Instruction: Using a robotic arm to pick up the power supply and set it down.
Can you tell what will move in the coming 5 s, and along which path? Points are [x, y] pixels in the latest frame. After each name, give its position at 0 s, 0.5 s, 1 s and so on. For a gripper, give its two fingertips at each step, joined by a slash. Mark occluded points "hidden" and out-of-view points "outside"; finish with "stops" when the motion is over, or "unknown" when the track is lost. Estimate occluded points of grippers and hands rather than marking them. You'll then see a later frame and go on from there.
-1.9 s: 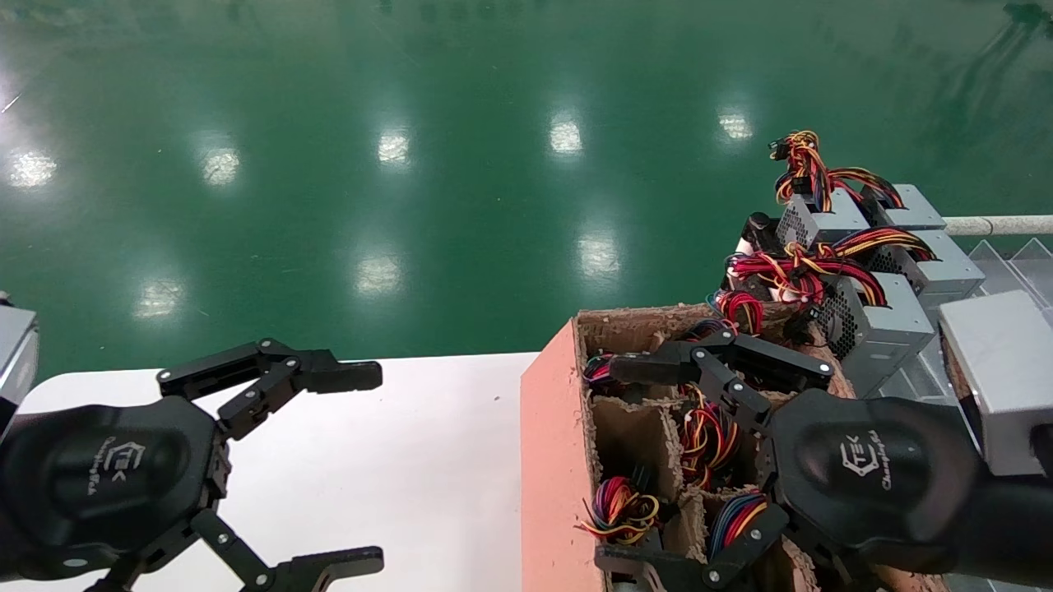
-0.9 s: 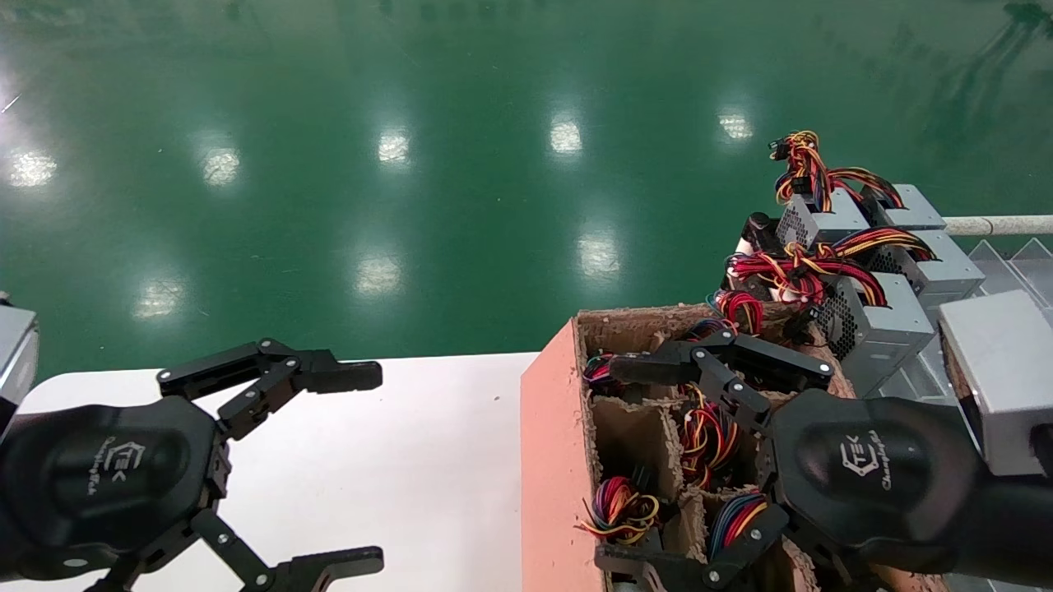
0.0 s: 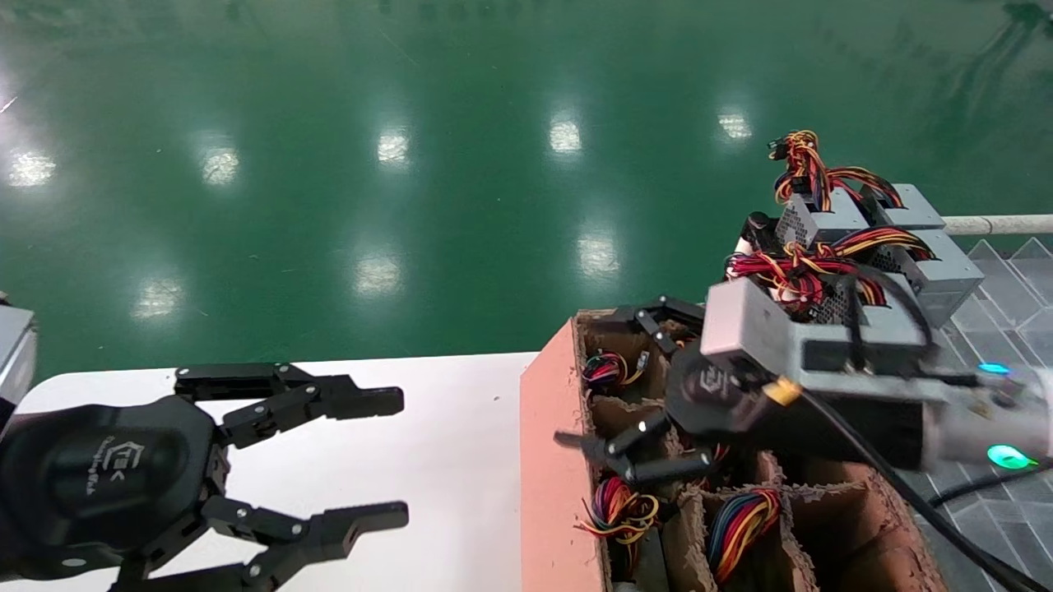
gray power supply with colored wires: [617, 386] [617, 386] [617, 386] [617, 386] [620, 385] [629, 355] [694, 245] [831, 76] hidden hidden [1018, 446]
robot's left gripper: [395, 527]/[397, 405] [408, 485]/[409, 437] [411, 465]/[411, 455] stops
robot's right gripper: [579, 447]/[598, 359] [593, 424]/[611, 353] [595, 417]/[608, 361] [595, 398]/[602, 371] [602, 378]/[604, 369] [619, 295]/[621, 286] [716, 108]/[718, 96] outside outside outside outside

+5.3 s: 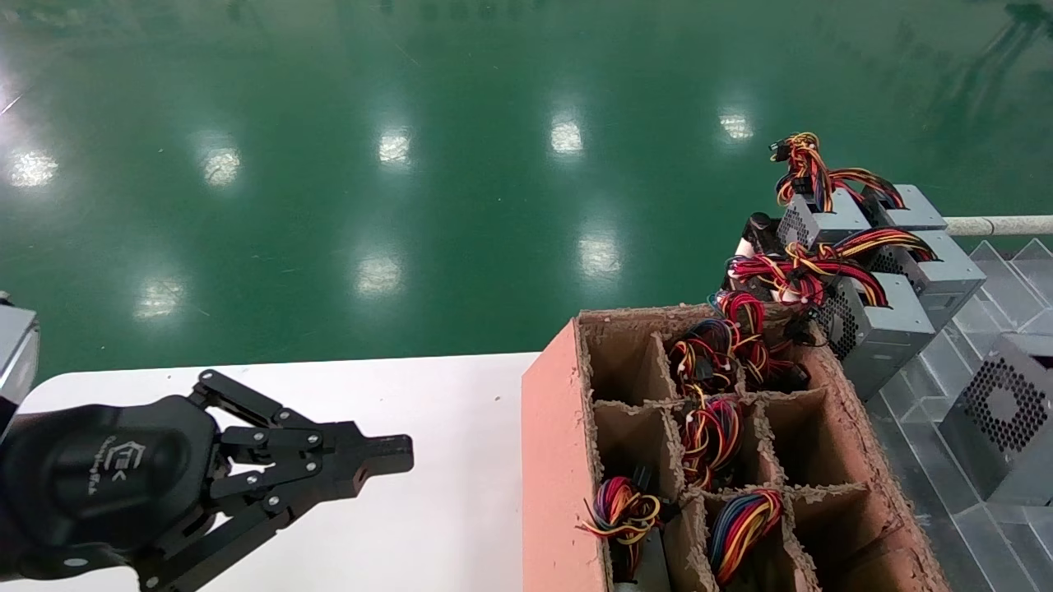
robot's left gripper: [411, 465]/[411, 456] [411, 465]/[411, 456] [411, 465]/[411, 456] [411, 465]/[411, 456] [411, 465]/[411, 456] [411, 465]/[411, 456] [411, 465]/[411, 456] [411, 465]/[411, 456] [409, 480]/[409, 442] [398, 519]/[400, 411] [380, 552]/[385, 389]
robot's right gripper: outside outside outside outside outside outside [925, 328]/[974, 227] [790, 385]/[817, 277] [692, 463]/[705, 339] [622, 558]/[625, 409] [606, 590]/[607, 431]

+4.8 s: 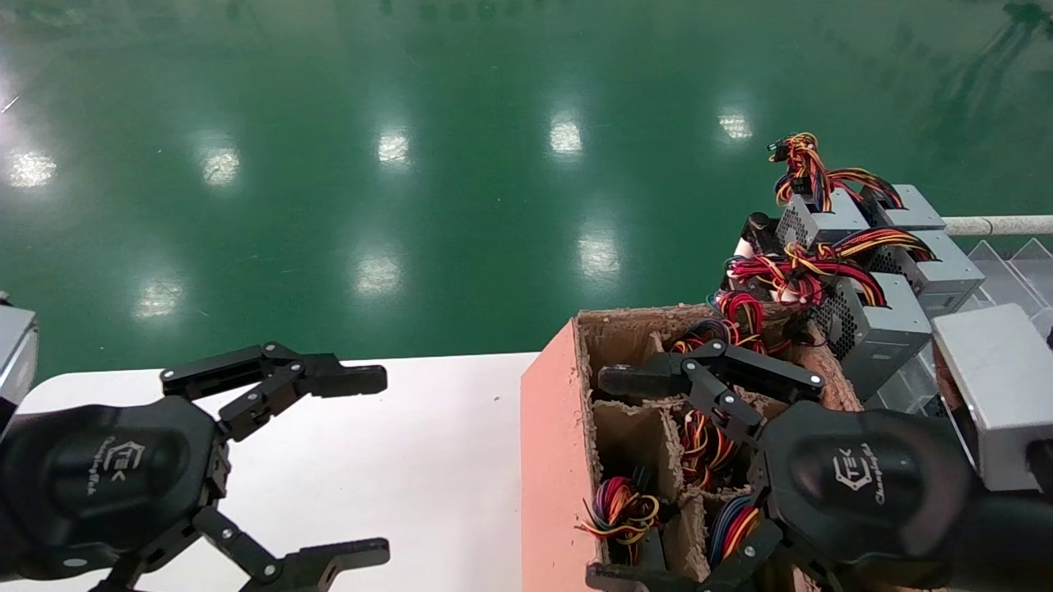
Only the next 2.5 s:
robot's left gripper: [387, 541]/[390, 395] [375, 560]/[381, 384] stops

